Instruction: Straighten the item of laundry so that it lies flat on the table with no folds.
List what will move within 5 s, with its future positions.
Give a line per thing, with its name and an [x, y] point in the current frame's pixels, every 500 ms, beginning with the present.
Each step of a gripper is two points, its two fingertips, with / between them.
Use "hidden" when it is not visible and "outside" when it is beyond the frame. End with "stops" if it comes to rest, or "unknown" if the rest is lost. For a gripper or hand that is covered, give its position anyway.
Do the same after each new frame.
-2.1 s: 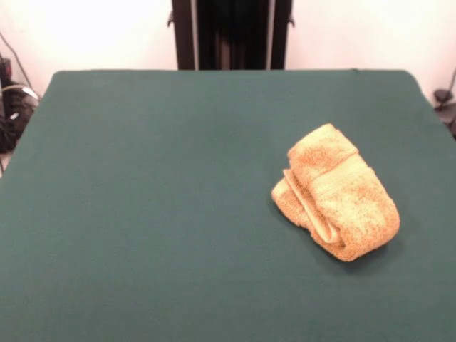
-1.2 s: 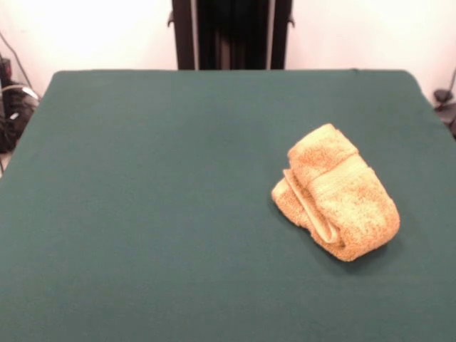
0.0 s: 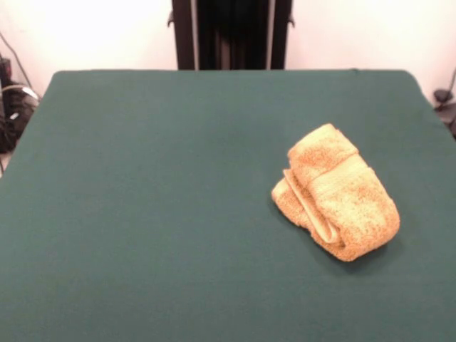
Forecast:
gripper: outside [358, 16]/[330, 17] [350, 48]/[322, 49] [337, 80]/[310, 80] [343, 106]/[315, 106] [365, 124]/[335, 124] [370, 130]/[341, 130] [347, 145]/[320, 146] [338, 154]/[313, 155] [347, 153]/[321, 155] [371, 144]/[344, 147]

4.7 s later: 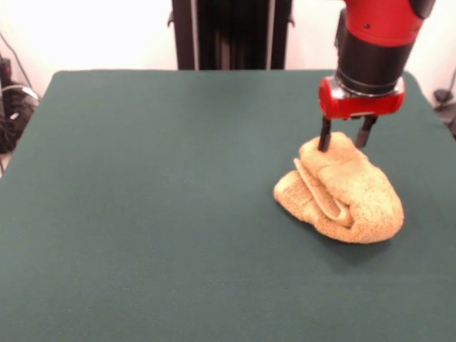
orange towel: [343, 192] [346, 191] [346, 190] [348, 189] [354, 186] [354, 186] [354, 186] [354, 186] [354, 186] [355, 186] [362, 185]
gripper: [357, 147]/[330, 149] [371, 144]/[350, 146] [345, 148]/[345, 148] [330, 143]/[330, 143] [346, 91]/[346, 91] [358, 79]/[328, 74] [364, 97]/[333, 92] [346, 113]/[316, 107] [340, 126]/[310, 120] [330, 155]/[303, 151] [341, 169]/[314, 168]

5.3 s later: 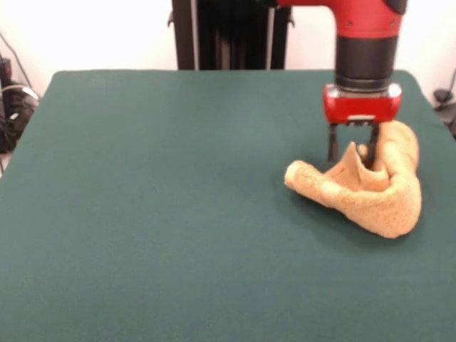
gripper: [388, 154]/[359, 155] [407, 124]/[407, 124] [399, 109]/[399, 109] [384, 87]/[357, 82] [370, 88]/[342, 81] [336, 114]/[307, 106] [304, 151]/[278, 144] [351, 131]/[325, 125] [379, 107]/[352, 102] [362, 132]/[334, 126] [362, 158]/[336, 152]

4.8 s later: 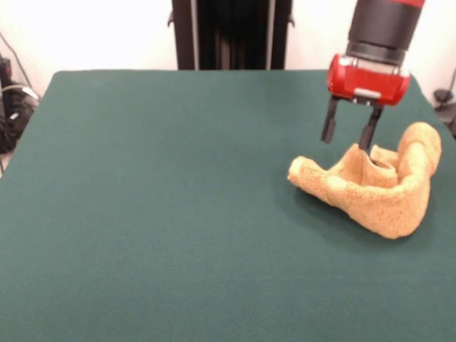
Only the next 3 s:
gripper: [360, 150]/[333, 145] [366, 160]/[341, 155] [385, 153]/[360, 149] [394, 143]/[367, 139] [391, 148]/[362, 143] [409, 174]/[380, 169] [411, 194]/[382, 189]

